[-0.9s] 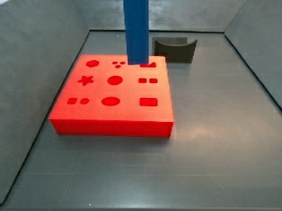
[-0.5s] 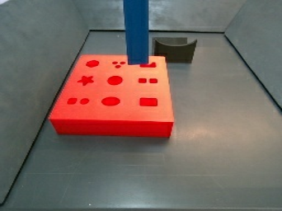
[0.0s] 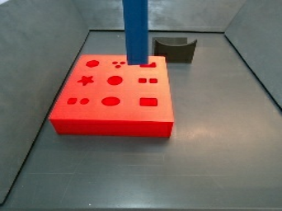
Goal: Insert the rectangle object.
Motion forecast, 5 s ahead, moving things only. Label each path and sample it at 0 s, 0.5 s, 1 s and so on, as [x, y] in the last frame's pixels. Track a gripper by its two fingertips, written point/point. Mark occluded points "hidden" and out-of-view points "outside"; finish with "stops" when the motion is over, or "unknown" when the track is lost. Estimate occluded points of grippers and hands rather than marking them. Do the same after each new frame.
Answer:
blue rectangular peg: [136, 22] [137, 21] [148, 17] [160, 23] [172, 30] [161, 44] [150, 57] [147, 62] [148, 68] [153, 79] [156, 88]
gripper: outside outside outside outside outside [172, 12]/[146, 16] [158, 33]/[134, 36] [157, 41]/[132, 44] [157, 39]/[133, 41] [158, 57]/[135, 58] [168, 73]/[146, 73]

